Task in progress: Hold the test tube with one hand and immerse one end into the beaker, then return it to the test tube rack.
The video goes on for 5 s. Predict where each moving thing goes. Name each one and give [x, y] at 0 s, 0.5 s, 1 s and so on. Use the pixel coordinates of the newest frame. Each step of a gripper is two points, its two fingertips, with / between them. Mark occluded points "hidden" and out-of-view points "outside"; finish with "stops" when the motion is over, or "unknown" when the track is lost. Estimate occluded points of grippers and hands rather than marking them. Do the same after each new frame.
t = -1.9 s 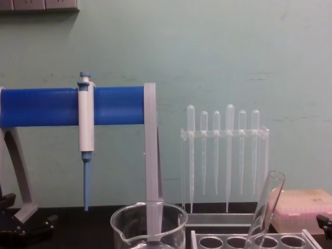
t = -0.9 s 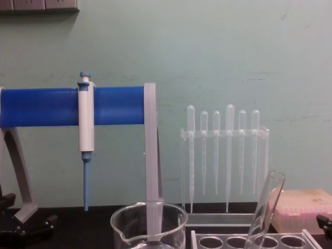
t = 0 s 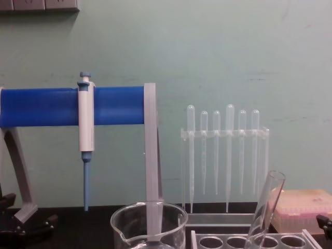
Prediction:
glass test tube: [256, 238] [256, 238] [256, 238] [256, 238] [256, 238] [256, 238] [256, 238] [256, 238] [256, 238] [256, 237] [257, 222]
robot's right gripper: [322, 222]/outside [323, 193]/outside outside outside [312, 238]/[307, 198] [284, 226]/[282, 193] [267, 221]/[267, 187] [262, 223]/[262, 189] [261, 217]/[261, 193] [264, 208]/[264, 200] [263, 207]/[263, 199]

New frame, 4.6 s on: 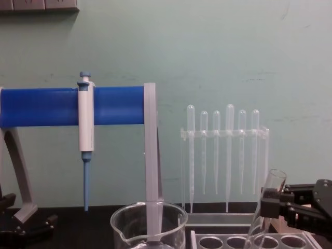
glass test tube: [256, 237] [257, 218] [258, 199] [260, 175] [258, 155] [253, 148] stops
robot's right gripper: [264, 208]/[264, 200] [262, 203]/[262, 195] [261, 172]/[261, 165] [264, 139]/[263, 132] [259, 119]/[258, 113] [255, 109]/[254, 105] stops

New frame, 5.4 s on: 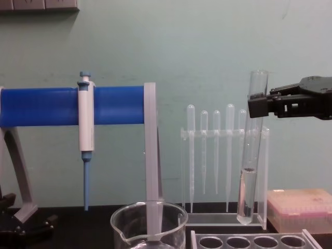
glass test tube: [252, 147] [212, 125] [174, 124] [157, 157] [156, 189] [157, 207] [157, 219] [158, 227] [159, 232] stops
robot's right gripper: [253, 110]/[253, 106] [223, 91]/[223, 87] [167, 78]/[168, 74] [151, 117]/[153, 112] [153, 159]/[155, 152] [152, 171]/[154, 164] [154, 185]/[156, 176] [154, 194]/[155, 186] [156, 200]/[157, 191] stops

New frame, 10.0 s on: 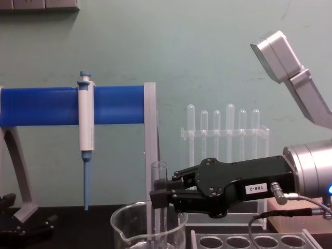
glass test tube: [160, 233] [160, 233] [160, 233] [159, 229] [159, 187] [188, 131] [239, 129] [258, 157] [257, 178] [254, 191] [252, 214]
robot's right gripper: [155, 199]/[157, 191] [155, 199]/[157, 191] [155, 199]/[157, 191] [155, 199]/[157, 191] [156, 154]/[158, 147] [182, 82]/[183, 77] [253, 91]/[252, 84] [260, 128]/[259, 120] [261, 147]/[260, 139] [257, 160]/[256, 152] [255, 188]/[254, 179]

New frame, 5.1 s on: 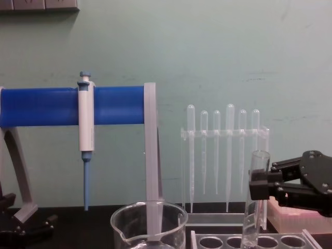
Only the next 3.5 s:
glass test tube: [252, 218] [253, 229] [253, 233] [252, 237] stops
robot's right gripper: [254, 191]/[253, 181] [255, 203]/[254, 194] [255, 204]/[255, 194] [254, 204]/[254, 175] [269, 150]/[271, 116] [288, 156]/[317, 137] [297, 185]/outside [296, 187]/[331, 170]

